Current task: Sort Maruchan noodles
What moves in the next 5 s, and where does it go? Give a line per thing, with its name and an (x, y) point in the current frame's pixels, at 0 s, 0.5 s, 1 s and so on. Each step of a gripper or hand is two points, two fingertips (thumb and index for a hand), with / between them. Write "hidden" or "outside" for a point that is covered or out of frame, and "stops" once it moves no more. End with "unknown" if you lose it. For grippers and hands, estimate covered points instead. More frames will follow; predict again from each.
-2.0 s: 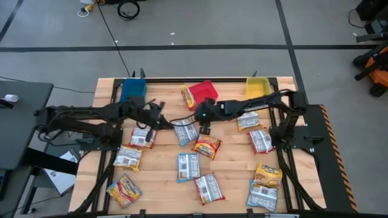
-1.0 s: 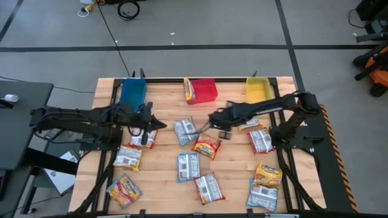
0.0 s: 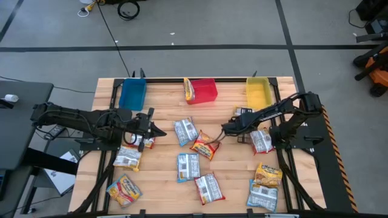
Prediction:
yellow noodle packet: (246, 117) (220, 122) (201, 117) (207, 83) (199, 87) (198, 87) (197, 86) (196, 86) (193, 87) (193, 88) (197, 87)
robot's left gripper: (167, 134)/(166, 135) (167, 134)/(166, 135) (166, 134)/(166, 135) (169, 122)/(169, 122) (169, 109)/(169, 109) (172, 109)/(172, 109) (172, 109)/(172, 109) (172, 100)/(172, 100) (177, 89)/(180, 94) (174, 84)/(176, 90) (172, 82)/(175, 88)
robot's right gripper: (243, 126)/(243, 124) (213, 126)/(213, 125) (202, 114)/(202, 114) (209, 83)/(209, 83) (198, 83)/(199, 83) (197, 81)/(197, 81) (197, 84)/(197, 84) (198, 85)/(198, 85) (192, 87)/(192, 87) (194, 87)/(194, 87) (201, 86)/(201, 86)

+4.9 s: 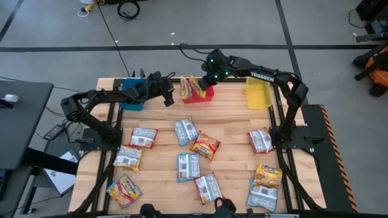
yellow noodle packet: (197, 87) (199, 90) (197, 89) (195, 88) (189, 89) (187, 87) stops
yellow noodle packet: (268, 176) (268, 176) (268, 176) (268, 176) (268, 176) (268, 176) (268, 176) (268, 176) (268, 176) (268, 176) (261, 171)
hand on the right: outside outside outside (230, 209)/(235, 203) (218, 212)/(223, 207) (216, 209)/(221, 204) (217, 205)/(222, 199) (213, 206)/(217, 200) outside outside outside
robot's left gripper: (172, 83)/(175, 88) (173, 83)/(175, 89) (172, 86)/(175, 92) (170, 90)/(172, 95) (172, 93)/(174, 98) (177, 92)/(179, 97) (170, 83)/(172, 89) (175, 89)/(177, 94) (169, 84)/(172, 89) (169, 105)/(171, 110) (175, 132)/(174, 139)
robot's right gripper: (200, 85)/(200, 85) (200, 88)/(200, 88) (192, 79)/(192, 79) (198, 83)/(201, 79) (201, 93)/(202, 88) (189, 92)/(190, 88) (200, 87)/(201, 82) (190, 90)/(191, 86) (193, 86)/(194, 82) (208, 115)/(208, 109) (241, 168)/(243, 162)

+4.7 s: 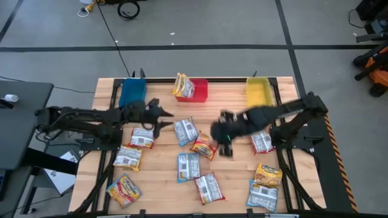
yellow noodle packet: (268, 176) (256, 169) (245, 162) (234, 154) (229, 150) (227, 147) (221, 129) (210, 101) (201, 81) (200, 86) (200, 87)
light blue noodle packet: (263, 196) (258, 197) (253, 198) stops
robot's left gripper: (174, 117)/(175, 123) (174, 137)/(173, 144) (174, 139)/(172, 146) (174, 138)/(172, 146) (173, 141)/(171, 148) (174, 140)/(172, 147) (174, 139)/(172, 146) (172, 118)/(173, 125) (160, 94)/(163, 99) (166, 90)/(169, 95) (178, 89)/(180, 95)
robot's right gripper: (215, 141)/(215, 135) (263, 169)/(265, 164) (262, 178)/(264, 173) (228, 147)/(230, 142) (230, 144)/(232, 137) (226, 146)/(227, 145) (223, 119)/(223, 119) (211, 97)/(211, 97) (201, 77)/(201, 77) (201, 81)/(201, 81) (190, 85)/(191, 84)

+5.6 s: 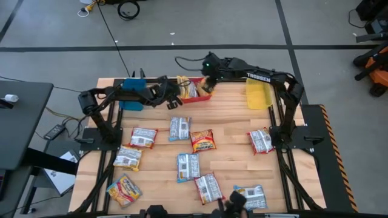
yellow noodle packet: (204, 87) (199, 88) stops
hand on the right: (238, 214)/(244, 210) (226, 214)/(232, 209) (220, 215)/(225, 210) (226, 211)/(231, 206) (229, 212)/(235, 206) (232, 214)/(237, 210) outside outside outside outside outside
robot's left gripper: (172, 86)/(174, 91) (176, 85)/(179, 90) (181, 86)/(184, 92) (180, 86)/(182, 92) (179, 82)/(182, 87) (158, 89)/(161, 95) (150, 136)/(150, 142) (126, 164)/(127, 171) (122, 160)/(122, 169) (124, 155)/(124, 163) (126, 158)/(126, 158)
robot's right gripper: (208, 81)/(211, 77) (206, 89)/(207, 84) (191, 90)/(192, 85) (210, 86)/(211, 81) (201, 92)/(202, 88) (209, 90)/(210, 85) (207, 108)/(208, 103) (207, 116)/(207, 110) (206, 115)/(207, 109) (206, 118)/(207, 112) (206, 120)/(206, 114)

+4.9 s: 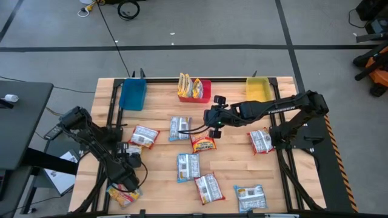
yellow noodle packet: (129, 154) (151, 153) (167, 147) (182, 141) (195, 122) (205, 95) (208, 84) (208, 89) (212, 88) stops
robot's left gripper: (125, 157)/(125, 158) (142, 155)/(142, 155) (160, 146)/(160, 146) (175, 137)/(175, 138) (181, 127)/(181, 128) (150, 96)/(153, 106) (153, 88)/(156, 96) (160, 85)/(164, 92) (171, 89)/(174, 95) (178, 88)/(181, 95) (174, 91)/(177, 98)
robot's right gripper: (206, 119)/(206, 113) (200, 138)/(199, 132) (189, 144)/(186, 130) (186, 145)/(184, 128) (184, 137)/(183, 130) (200, 90)/(204, 86) (203, 84)/(207, 83) (204, 92)/(208, 92) (211, 87)/(216, 87) (212, 83)/(218, 83) (205, 78)/(213, 78)

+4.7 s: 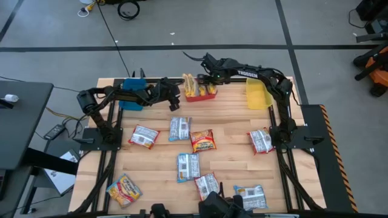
red-orange noodle packet: (203, 141) (203, 141) (203, 141) (203, 141) (203, 141) (203, 141) (203, 141) (203, 140) (201, 136) (213, 124) hidden
robot's left gripper: (178, 89)/(180, 96) (173, 92)/(176, 99) (175, 93)/(177, 100) (174, 93)/(177, 100) (171, 89)/(175, 96) (173, 126)/(173, 134) (174, 147)/(172, 156) (171, 146)/(169, 154) (163, 143)/(160, 152) stops
robot's right gripper: (205, 84)/(212, 84) (204, 78)/(211, 76) (206, 79)/(207, 79) (205, 78)/(206, 78) (221, 88)/(223, 86) (213, 94)/(214, 94) (207, 133)/(207, 133) (205, 154)/(204, 146) (203, 143)/(203, 140) (224, 114)/(224, 114) (262, 90)/(262, 90)

